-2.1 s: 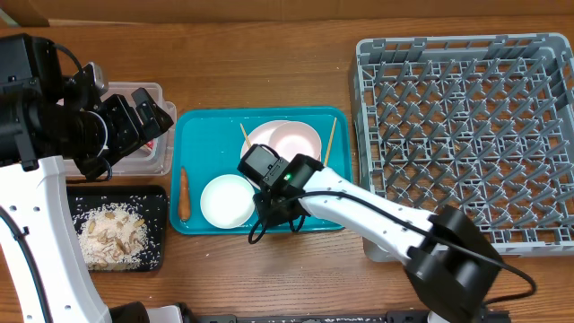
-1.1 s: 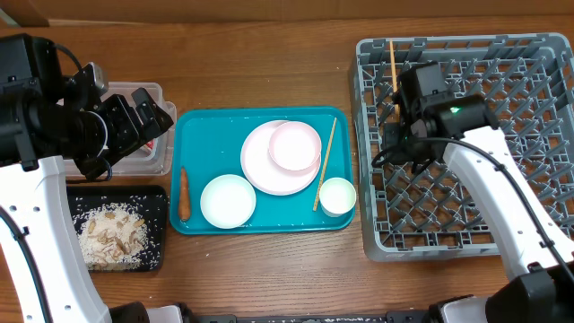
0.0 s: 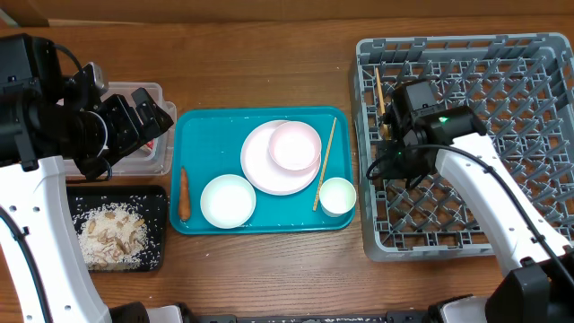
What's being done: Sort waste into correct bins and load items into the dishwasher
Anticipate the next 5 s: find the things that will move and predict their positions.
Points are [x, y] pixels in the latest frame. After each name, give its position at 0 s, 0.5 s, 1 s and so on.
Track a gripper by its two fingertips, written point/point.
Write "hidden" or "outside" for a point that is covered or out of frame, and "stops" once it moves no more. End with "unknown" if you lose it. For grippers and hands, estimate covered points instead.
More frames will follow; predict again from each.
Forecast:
wooden chopstick: [385, 118] [380, 135] [378, 156] [378, 156] [378, 156] hidden hidden hidden hidden hidden hidden
robot's right gripper: [388, 169]/[389, 169] [377, 172]/[394, 170] [381, 175]/[399, 174] [316, 145]/[333, 140] [306, 133]/[324, 128] [306, 140]/[323, 134] [306, 139]/[323, 133] [306, 135]/[323, 129] [308, 141]/[321, 137] [313, 140]/[316, 138] [317, 139]/[317, 139]

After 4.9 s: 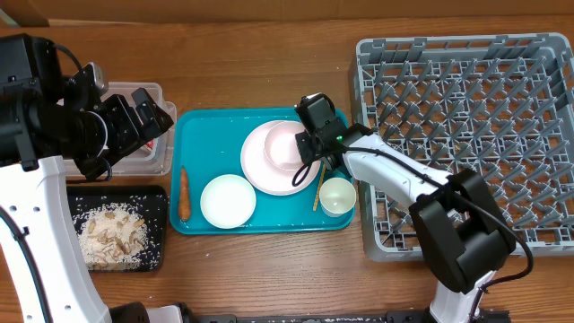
pink bowl: [290, 145] [309, 130] [384, 87] [496, 25] [485, 53] [473, 74] [460, 74] [450, 91] stops
robot's right gripper: [314, 139]/[314, 139] [329, 121]/[329, 121] [416, 76]/[416, 76] [516, 28]/[516, 28] [496, 56]/[496, 56] [474, 60]/[474, 60] [439, 67]/[453, 50] [432, 72]/[448, 51] [462, 46]/[490, 31] [472, 75]/[494, 74] [474, 70]/[474, 70]

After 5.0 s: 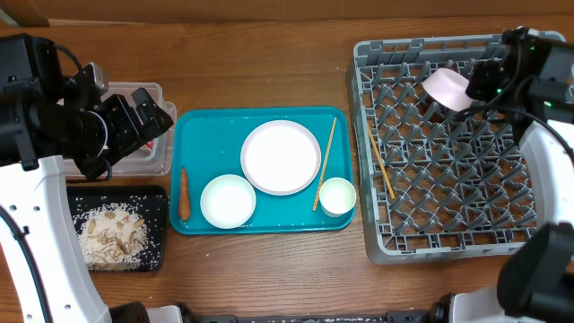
pink bowl: [448, 90] [448, 90] [448, 90] [444, 94] [439, 99] stops
robot's right gripper: [474, 70]/[474, 70] [459, 89]/[462, 90] [470, 75]/[472, 76] [456, 95]/[458, 96] [468, 75]/[469, 75] [362, 150]/[366, 150] [302, 182]/[311, 180] [257, 197]/[271, 192] [237, 202]/[251, 197] [209, 217]/[228, 206] [205, 219]/[222, 207]

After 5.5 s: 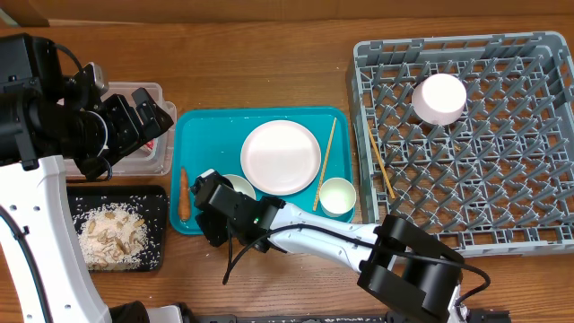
white bowl: [228, 201] [228, 201] [227, 201] [227, 202] [252, 187] [316, 153] [380, 118] [426, 100] [409, 124] [419, 140] [426, 146]
robot's right gripper: [202, 223]/[218, 212] [201, 229]/[215, 218] [203, 227]/[213, 220] [207, 219]/[208, 218] [204, 215]/[205, 215] [239, 174]/[239, 174] [365, 123]/[365, 123] [435, 92]/[435, 92] [419, 112]/[419, 112] [443, 128]/[443, 128] [475, 118]/[483, 134]

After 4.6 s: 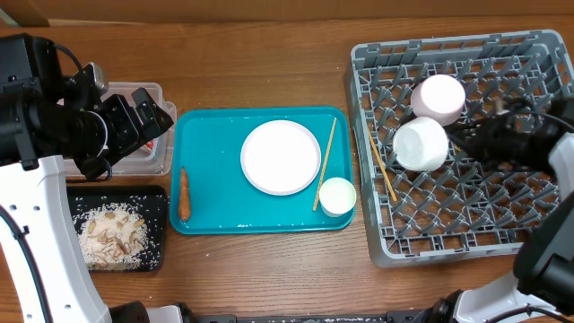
pink plate: [281, 158] [281, 158] [281, 158] [281, 158] [281, 158] [281, 158] [281, 158] [281, 158] [281, 158] [279, 158] [307, 123]
robot's right gripper: [453, 130]/[455, 136] [480, 111]/[488, 126] [445, 129]/[448, 130] [437, 147]/[440, 149] [441, 146]/[448, 149] [379, 113]/[390, 114] [315, 140]/[331, 135] [310, 144]/[325, 139] [309, 143]/[320, 139] [314, 143]/[315, 143] [313, 139]/[313, 139]

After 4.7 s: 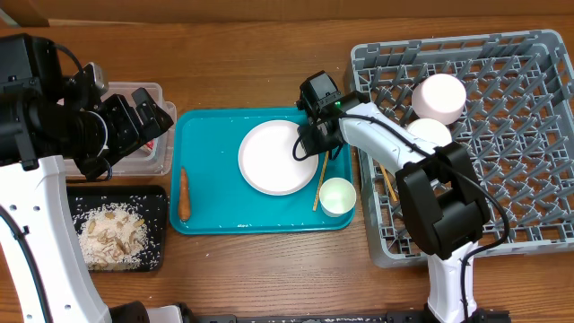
pink plate: [278, 158] [326, 99] [421, 38] [458, 42] [442, 65] [427, 71] [413, 77] [407, 79] stops
robot's right gripper: [313, 144]/[314, 144] [332, 101]/[332, 101] [470, 44]/[470, 44] [474, 64]/[474, 64] [446, 79]/[446, 79] [431, 84]/[453, 81] [414, 85]/[438, 84] [309, 104]/[351, 115] [296, 132]/[318, 138] [310, 149]/[329, 155] [317, 152]/[334, 158]

